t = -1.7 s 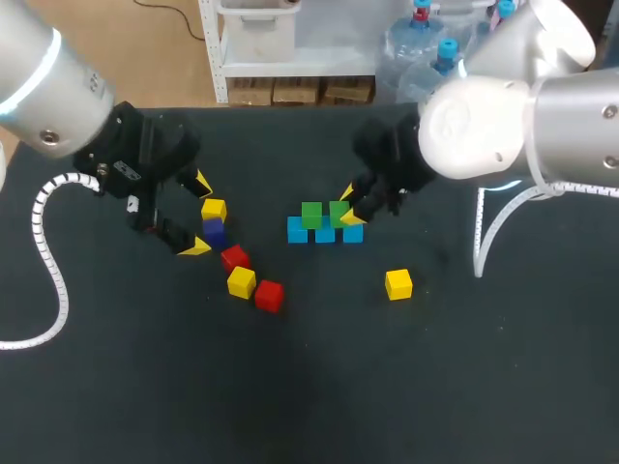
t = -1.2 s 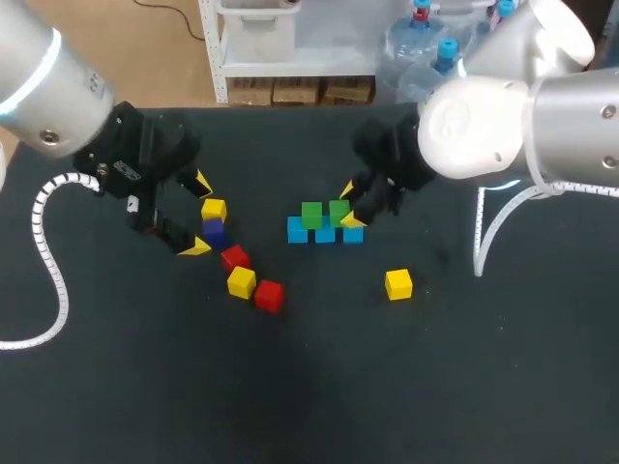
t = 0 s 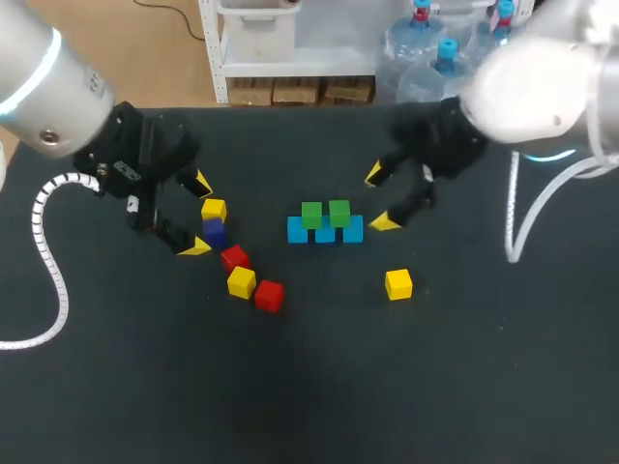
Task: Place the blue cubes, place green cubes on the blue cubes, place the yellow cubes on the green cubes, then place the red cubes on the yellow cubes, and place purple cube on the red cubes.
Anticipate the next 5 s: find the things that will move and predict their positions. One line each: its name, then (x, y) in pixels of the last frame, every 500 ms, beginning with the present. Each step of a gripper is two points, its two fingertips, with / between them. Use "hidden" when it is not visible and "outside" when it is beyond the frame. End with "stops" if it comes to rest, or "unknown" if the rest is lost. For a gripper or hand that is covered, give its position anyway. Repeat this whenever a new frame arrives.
robot's left gripper: (206, 194)/(204, 247) (206, 194)/(204, 247) (206, 194)/(204, 247) (206, 194)/(204, 247) (200, 190)/(199, 242) (192, 176)/(185, 227) (193, 164)/(186, 211) (202, 169)/(194, 214) (202, 167)/(190, 210) (210, 172)/(197, 214) (212, 175)/(198, 217)
robot's right gripper: (377, 225)/(372, 185) (429, 209)/(425, 168) (475, 213)/(467, 171) (487, 211)/(474, 169) stops

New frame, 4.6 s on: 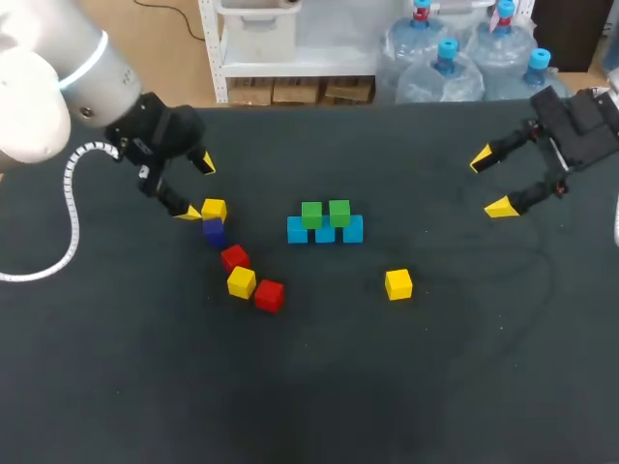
yellow cube: (214, 212) (214, 212) (215, 211) (216, 210) (218, 203) (220, 194) (221, 185) (249, 185) (282, 187) (316, 188) (325, 192)
robot's left gripper: (210, 172)/(197, 215) (212, 176)/(199, 216) (213, 182)/(204, 212) (219, 189)/(209, 218) (218, 192)/(209, 218) (219, 198)/(214, 212) (215, 179)/(213, 193) (241, 163)/(241, 179) (286, 172)/(286, 190) (313, 176)/(313, 194) (328, 178)/(328, 195)

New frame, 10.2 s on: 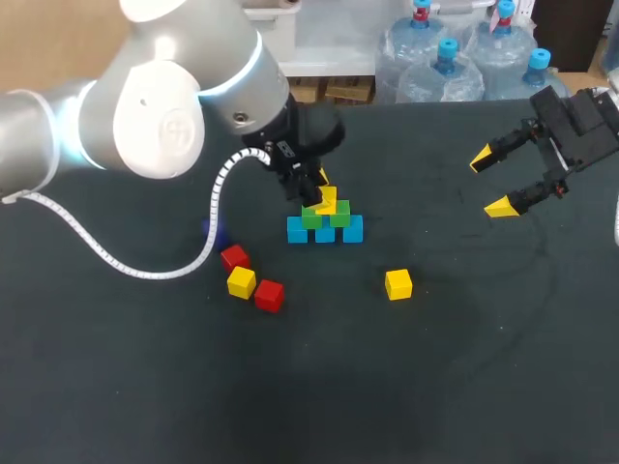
robot's left gripper: (322, 186)/(322, 205) (324, 185)/(324, 204) (326, 183)/(327, 203) (318, 171)/(317, 193) (278, 185)/(271, 215) (254, 228)/(239, 261) (240, 261)/(224, 291) (254, 265)/(237, 296) (260, 268)/(244, 297) (257, 272)/(245, 295) (253, 270)/(236, 301)

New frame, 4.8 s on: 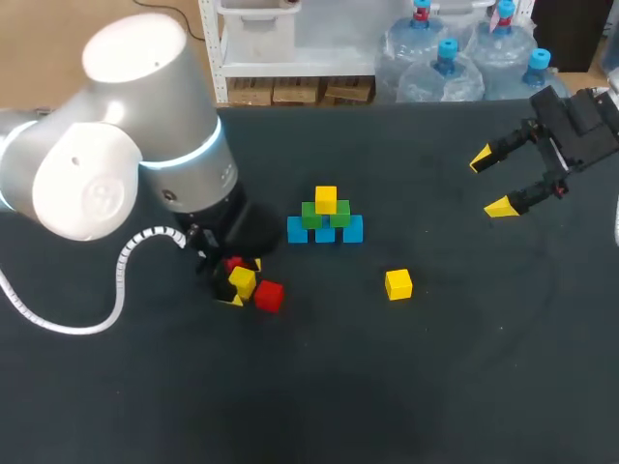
yellow cube: (242, 282) (242, 282) (242, 282) (243, 282) (244, 281) (249, 261) (255, 236) (260, 211) (269, 204) (279, 203) (288, 200)
robot's left gripper: (255, 270)/(239, 300) (247, 269)/(231, 300) (241, 269)/(226, 298) (241, 271)/(230, 292) (240, 272)/(233, 288) (244, 246)/(238, 262) (245, 202)/(243, 219) (250, 197)/(249, 213) (260, 196)/(260, 212) (271, 192)/(271, 207) (280, 191)/(280, 206)

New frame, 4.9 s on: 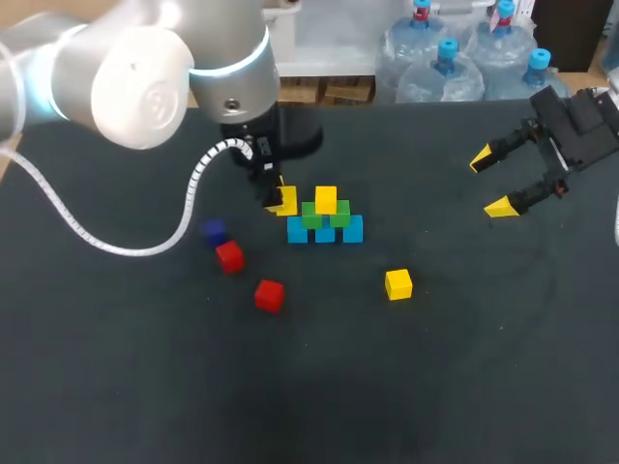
yellow cube: (286, 201) (294, 198) (297, 198) (300, 198) stops
robot's left gripper: (278, 191)/(278, 207) (286, 187)/(286, 202) (289, 188)/(289, 203) (292, 188)/(292, 203) (295, 188)/(295, 203) (297, 189)/(297, 204) (295, 190)/(295, 205) (296, 190)/(295, 205) (296, 190)/(296, 205) (296, 190)/(296, 205) (296, 185)/(296, 210)

